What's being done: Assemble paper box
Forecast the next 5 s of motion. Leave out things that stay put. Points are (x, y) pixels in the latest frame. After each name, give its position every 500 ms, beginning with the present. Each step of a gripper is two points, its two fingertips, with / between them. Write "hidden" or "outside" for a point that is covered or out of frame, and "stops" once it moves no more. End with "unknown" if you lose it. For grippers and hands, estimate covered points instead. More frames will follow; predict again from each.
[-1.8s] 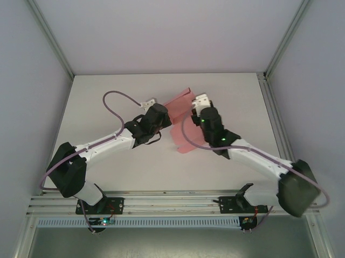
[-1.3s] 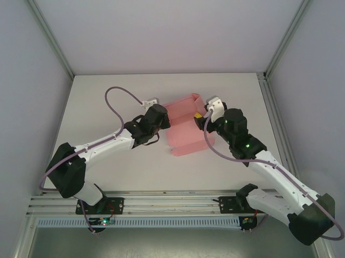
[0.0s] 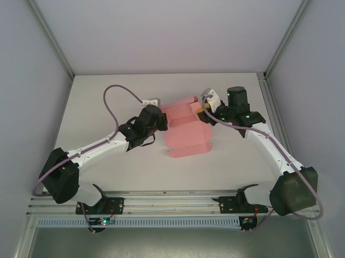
pink paper box: (187, 127) (188, 121) (193, 113) (188, 121) (177, 132) (176, 140) (174, 140) (175, 142) (176, 147) (172, 151) (169, 155)
robot's left gripper: (166, 116)/(167, 116) (164, 115)/(165, 114) (168, 111)/(168, 111) (164, 115)/(164, 115) (161, 112)/(161, 112) (175, 116)/(175, 117) (178, 114)/(178, 115) (180, 120)/(180, 120) (181, 122)/(181, 122) (181, 125)/(181, 125) (175, 130)/(176, 130)
robot's right gripper: (196, 112)/(199, 109) (194, 101)/(194, 101) (199, 90)/(199, 90) (187, 100)/(199, 94) (223, 107)/(245, 105) (204, 117)/(221, 116) (182, 116)/(197, 112) (204, 106)/(223, 105) (190, 112)/(204, 111) (188, 119)/(201, 120) (181, 123)/(194, 127)

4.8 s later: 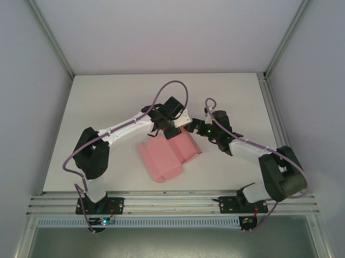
pink paper box: (169, 154) (168, 156) (177, 149) (179, 146) (179, 145) (182, 143) (182, 139) (179, 134) (179, 130) (182, 131) (189, 141)
robot's left gripper: (178, 129)/(178, 130) (176, 133)/(176, 133) (187, 127)/(188, 129) (188, 115)/(195, 132) (150, 110)/(168, 122) (125, 122)/(146, 127) (129, 123)/(150, 128) (144, 131)/(163, 134) (158, 141)/(165, 142) (164, 133)/(164, 134) (173, 136)/(173, 136)
robot's right gripper: (184, 123)/(197, 126) (184, 127)/(196, 133) (230, 123)/(246, 134) (229, 130)/(248, 137) (193, 121)/(212, 118) (197, 131)/(201, 131) (210, 145)/(212, 145) (195, 144)/(197, 145) (191, 145)/(193, 146) (193, 133)/(205, 139) (203, 123)/(217, 115)

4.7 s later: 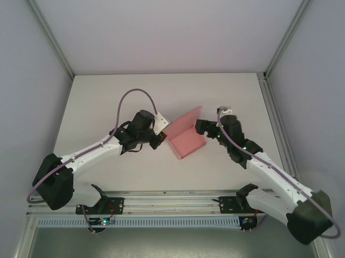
pink paper box: (185, 134) (192, 146) (186, 147) (184, 143) (184, 137) (184, 118) (185, 116) (186, 120) (187, 125) (187, 129) (187, 131)
robot's left gripper: (167, 134)/(167, 135) (172, 139)/(172, 139) (168, 137)/(168, 137) (165, 135)/(165, 135) (167, 128)/(167, 128) (173, 106)/(173, 106) (174, 106)/(174, 106) (175, 115)/(176, 116) (173, 122)/(174, 122) (154, 129)/(172, 131) (148, 115)/(167, 114)
robot's right gripper: (199, 121)/(217, 122) (202, 130)/(213, 119) (203, 136)/(209, 129) (203, 137)/(207, 132) (204, 130)/(204, 129) (201, 113)/(202, 113) (200, 109)/(200, 109) (201, 117)/(201, 117) (200, 123)/(201, 123) (203, 126)/(204, 126) (205, 128)/(205, 128)

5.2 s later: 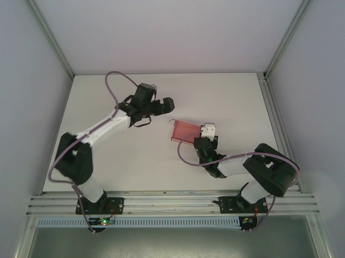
pink paper box: (187, 132) (184, 138) (184, 143) (185, 145) (187, 147) (188, 148) (188, 148) (189, 149) (189, 149) (188, 147) (186, 144)
robot's left gripper: (157, 109)/(173, 105) (171, 127)/(183, 122) (169, 133)/(179, 130) (168, 134)/(179, 133) (168, 132)/(179, 133) (165, 132)/(178, 133) (158, 130)/(175, 128) (170, 151)/(178, 147) (171, 146)/(175, 144) (170, 144)/(172, 143) (170, 139)/(173, 138)
robot's right gripper: (204, 129)/(204, 129) (201, 130)/(202, 130) (196, 131)/(208, 130) (200, 119)/(219, 119) (191, 118)/(205, 118) (201, 141)/(211, 143) (201, 140)/(211, 142) (200, 143)/(210, 146) (205, 137)/(217, 141) (197, 143)/(204, 148) (191, 138)/(194, 142)

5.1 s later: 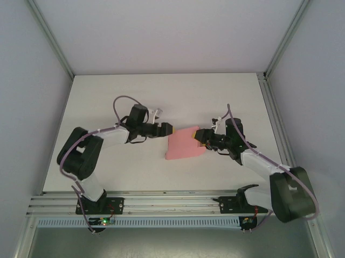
pink paper box: (185, 144) (193, 132) (193, 130) (192, 128) (184, 130) (177, 144) stops
robot's left gripper: (167, 132)/(175, 130) (182, 120)/(191, 142) (182, 121)/(186, 141) (181, 128)/(182, 136) (174, 127)/(176, 135) (169, 142)/(168, 149) (171, 143)/(171, 150) (171, 143)/(171, 149) stops
robot's right gripper: (192, 136)/(195, 139) (201, 126)/(203, 132) (199, 124)/(200, 131) (199, 122)/(200, 130) (212, 107)/(219, 120) (198, 126)/(207, 121) (193, 139)/(198, 137) (195, 138)/(195, 138) (191, 135)/(191, 135) (194, 137)/(194, 137) (195, 140)/(195, 140)

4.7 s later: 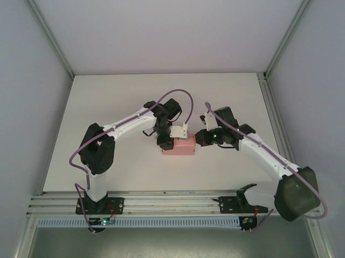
robot's left gripper: (172, 141)/(172, 147) (173, 141)/(173, 147) (173, 140)/(173, 147) (173, 139)/(174, 147) (174, 131)/(178, 146) (162, 119)/(175, 134) (158, 131)/(169, 137) (159, 137)/(165, 139) (162, 141)/(162, 141) (163, 139)/(163, 139) (163, 138)/(163, 138)

